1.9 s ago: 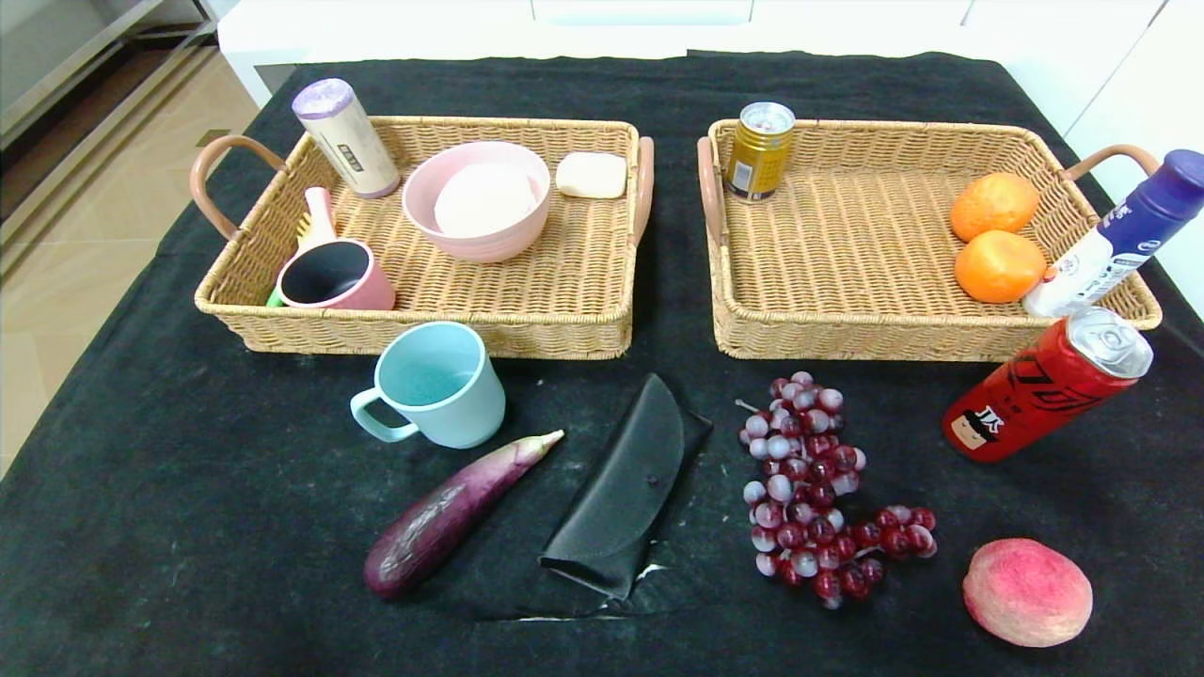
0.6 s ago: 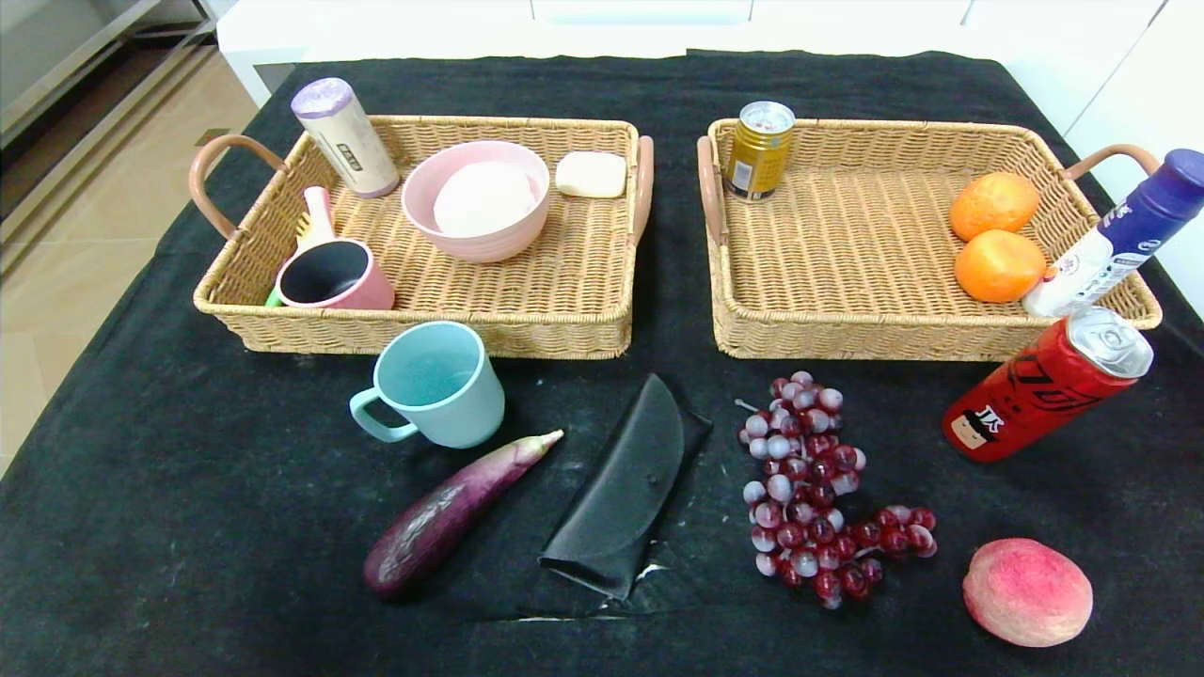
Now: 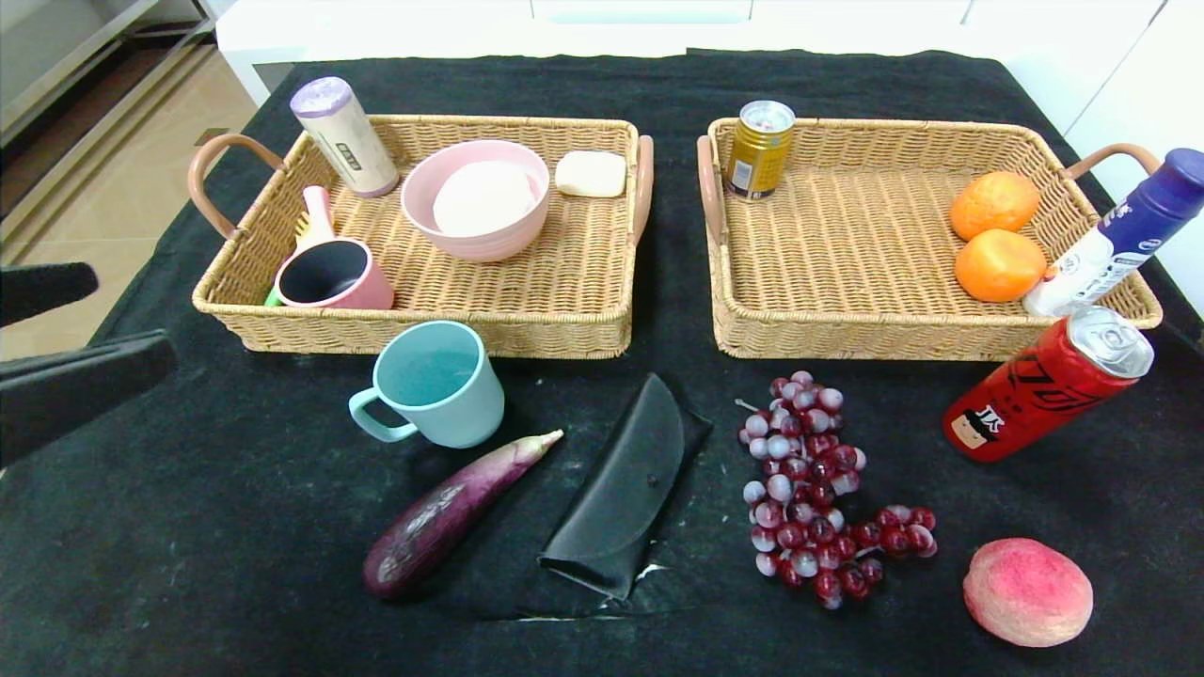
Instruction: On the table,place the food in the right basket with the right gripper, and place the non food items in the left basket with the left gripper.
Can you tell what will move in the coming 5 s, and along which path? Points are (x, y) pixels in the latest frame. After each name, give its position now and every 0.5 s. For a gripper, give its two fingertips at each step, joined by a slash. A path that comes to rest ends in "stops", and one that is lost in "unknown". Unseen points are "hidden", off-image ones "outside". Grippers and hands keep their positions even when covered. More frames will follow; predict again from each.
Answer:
red soda can: (1044, 385) (1044, 385) (1044, 385) (1044, 385) (1044, 385) (1044, 385) (1044, 385) (1044, 385) (1045, 385) (1049, 383) (1071, 347)
left gripper: (98, 278)/(173, 350) (269, 262)/(357, 334) (322, 276)/(412, 355) (308, 268)/(400, 343) (296, 260)/(388, 336) (293, 260)/(385, 335) (292, 259)/(383, 337) (291, 259)/(382, 336) (287, 257)/(379, 334) (285, 256)/(375, 333) (295, 264)/(385, 341)
right gripper: outside (1144, 345)/(1202, 318) (1114, 382)/(1202, 352) (1098, 401)/(1202, 364) (1052, 413)/(1159, 382) (1007, 410)/(1112, 382) (974, 403)/(1079, 375) (970, 381)/(1071, 355) (968, 370)/(1066, 346) (987, 366)/(1063, 347) (1009, 329)/(1089, 312)

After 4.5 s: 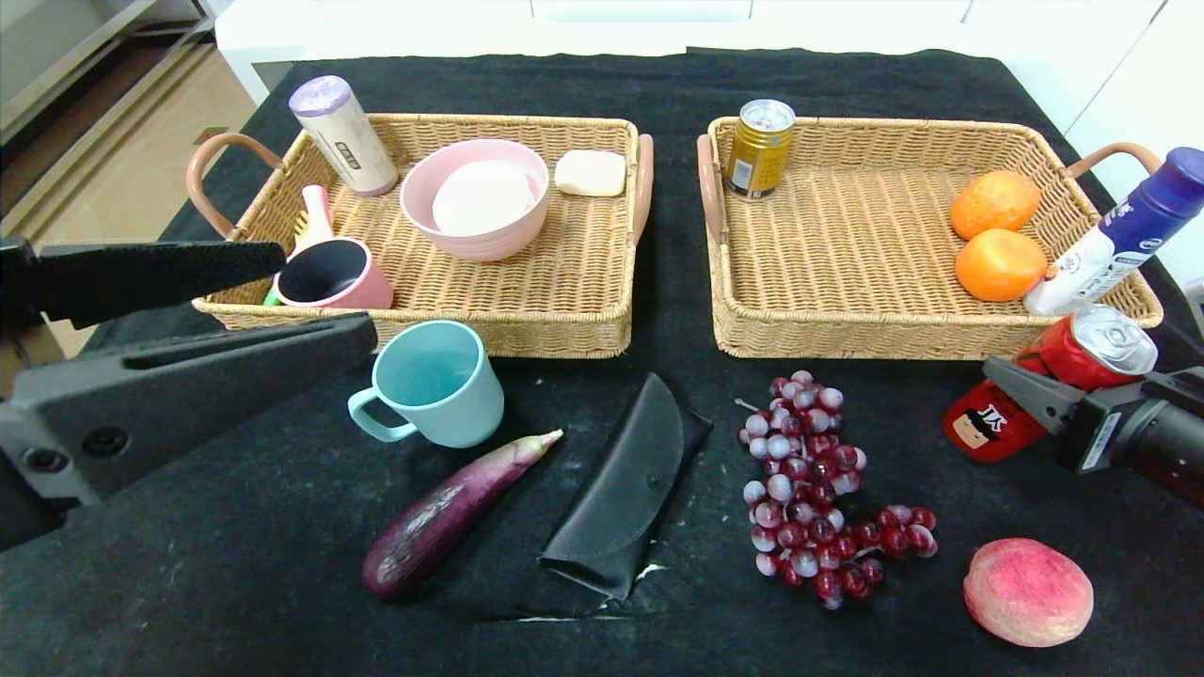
red soda can: (1048, 385) (1069, 349) (1091, 313) (1107, 263) (1083, 172) (1010, 127) (944, 137) (906, 144) (873, 173) stops
left gripper: (284, 256)/(374, 333) (294, 263)/(384, 341) (304, 271)/(395, 349) (314, 278)/(404, 357) (314, 279)/(402, 362) (291, 269)/(377, 354) (291, 271)/(379, 357) (298, 275)/(386, 362) stops
right gripper: (986, 369)/(1061, 350) (1008, 332)/(1087, 314) (1030, 295)/(1113, 279) (1046, 244)/(1133, 230) (1020, 150)/(1109, 143) (951, 105)/(1034, 102) (892, 118)/(965, 114) (860, 130)/(927, 124) (845, 134)/(907, 128) (840, 137)/(908, 124) (852, 139)/(920, 126)

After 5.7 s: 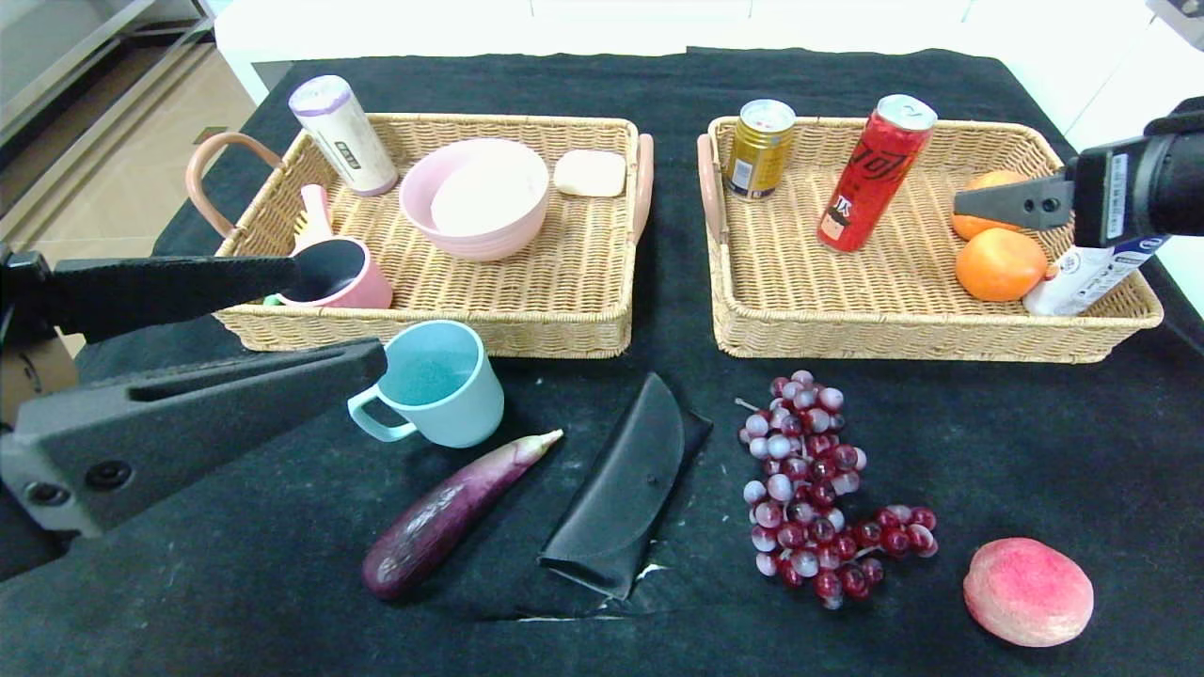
pink peach: (1027, 592) (1027, 592) (1027, 592) (1027, 592) (1027, 592) (1027, 592) (1027, 592) (1027, 592) (1021, 591) (1022, 578) (1028, 557)
right gripper: (954, 201)/(1027, 181) (1046, 291)/(1138, 256) (1080, 401)/(1177, 349) (1055, 511)/(1154, 440) (1026, 583)/(1117, 508) (994, 609)/(1086, 540) (965, 628)/(1062, 551) (946, 628)/(1047, 550) (951, 622)/(1043, 553) (958, 606)/(1046, 542) (962, 584)/(1053, 520)

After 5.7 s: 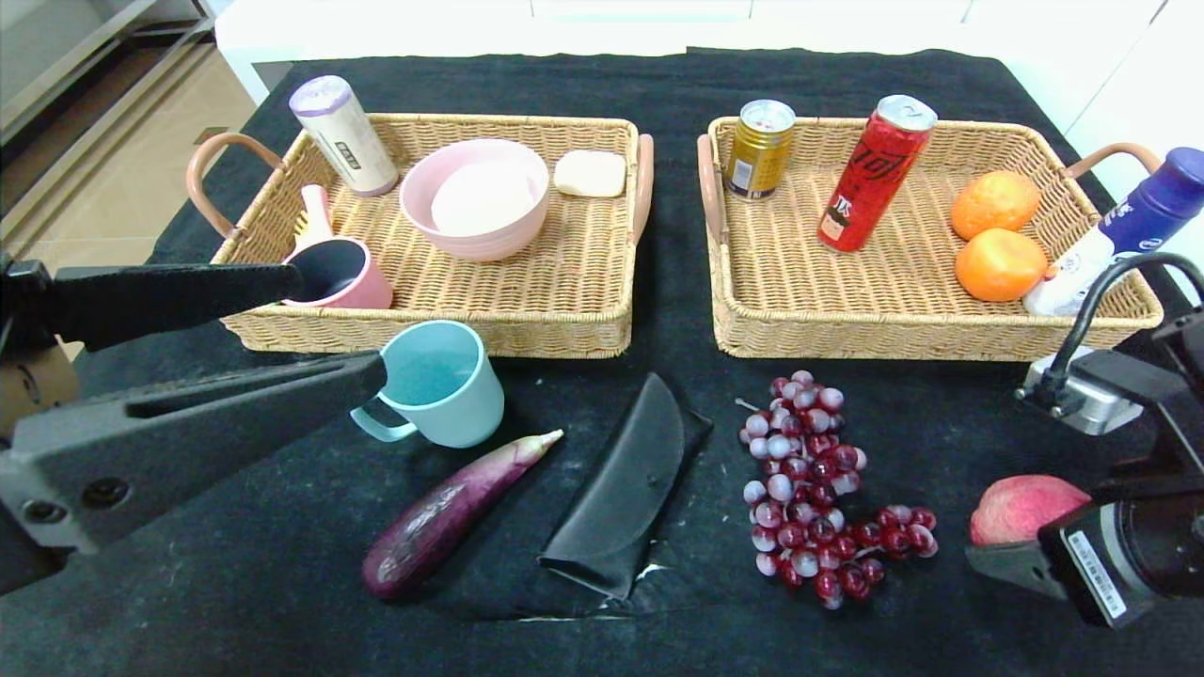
pink peach: (1037, 528) (1032, 384) (1021, 260) (1014, 185) (1005, 152) (986, 147) (971, 148) (937, 195) (912, 236) (907, 249) (905, 245)
left gripper: (301, 278)/(386, 370) (300, 278)/(383, 370) (294, 276)/(378, 369) (289, 274)/(373, 366) (285, 271)/(368, 364) (279, 268)/(361, 362) (278, 268)/(359, 362) stops
right gripper: (967, 555)/(1063, 491) (955, 408)/(1053, 351) (943, 283)/(1038, 232) (943, 206)/(1030, 160) (939, 171)/(1020, 131) (925, 165)/(999, 129) (914, 166)/(984, 133) (906, 171)/(983, 134) (902, 183)/(988, 139) (901, 202)/(993, 151) (915, 207)/(1018, 149)

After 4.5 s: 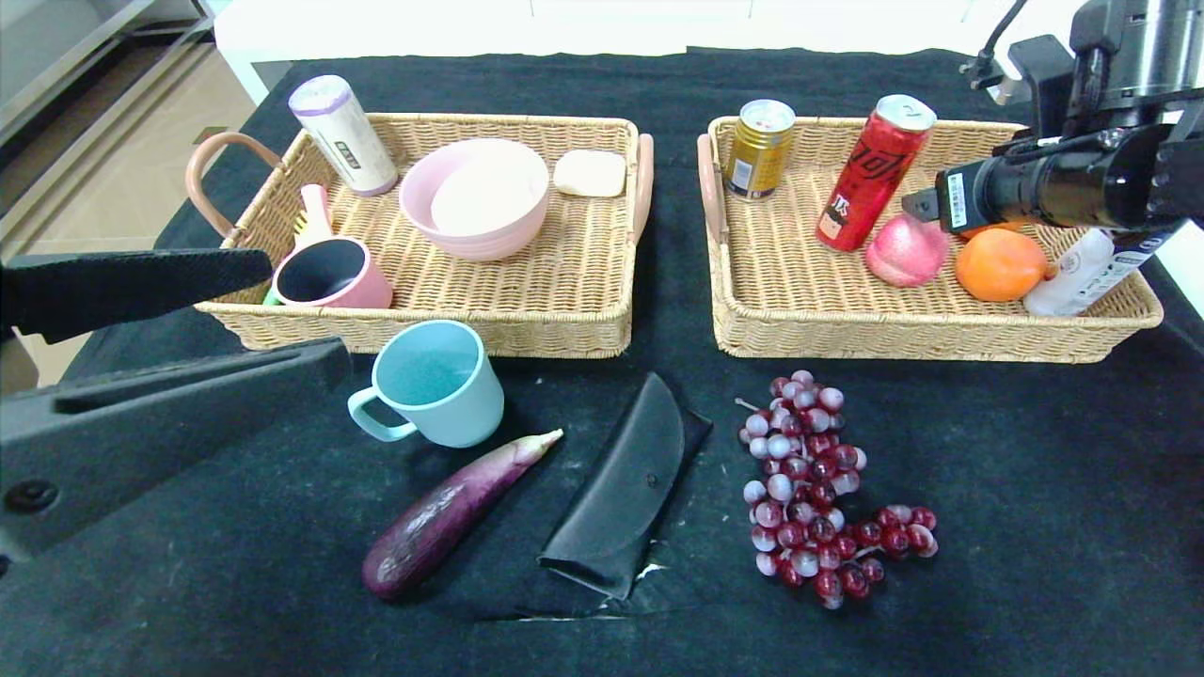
right gripper: (901, 203)/(993, 152) (915, 208)/(1019, 150) (909, 236)/(1025, 170) (858, 273)/(981, 203) (798, 337)/(931, 259) (778, 385)/(902, 311) (758, 433)/(872, 362) (739, 479)/(844, 411) (729, 492)/(835, 430) (720, 503)/(828, 447) (733, 498)/(822, 455)

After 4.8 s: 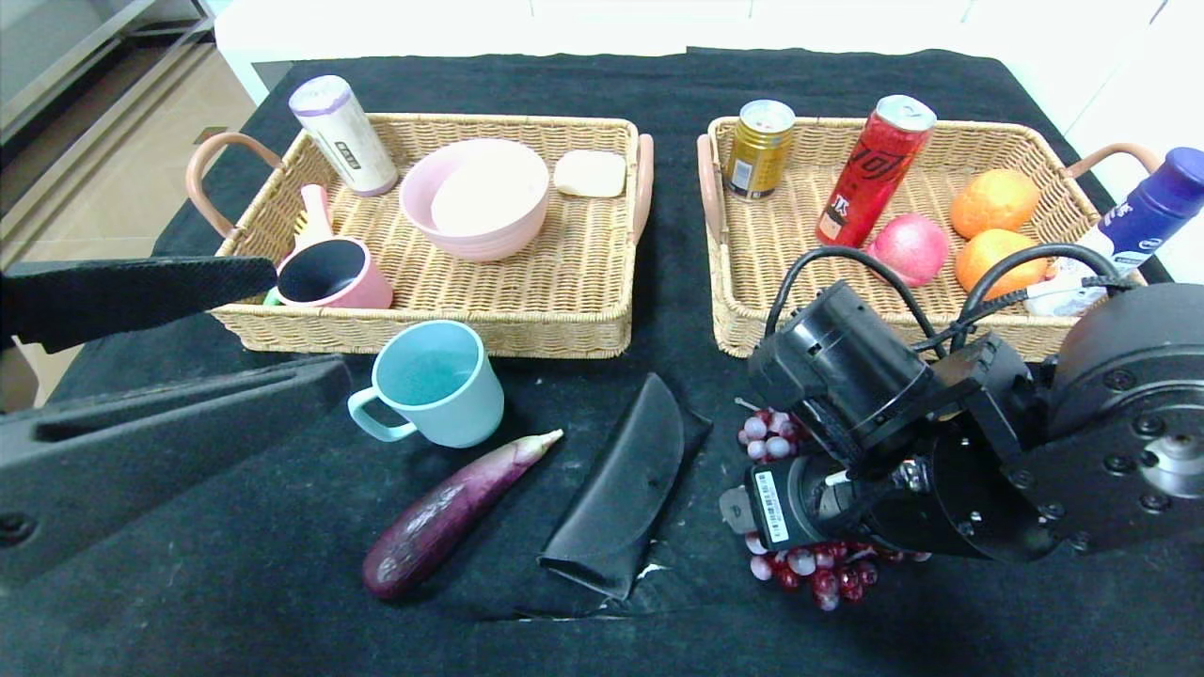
bunch of red grapes: (816, 495) (824, 497) (824, 498) (822, 502) (820, 507) (823, 495) (830, 465) (840, 423) (845, 390) (834, 369) (843, 346)
right gripper: (720, 504)/(828, 449) (749, 491)/(815, 463) (751, 491)/(815, 464) (751, 496)/(814, 469) (754, 499)/(816, 470) (765, 485)/(827, 453) (784, 458)/(843, 422) (811, 420)/(865, 382) (828, 390)/(881, 350) (844, 363)/(896, 323) (854, 335)/(907, 295)

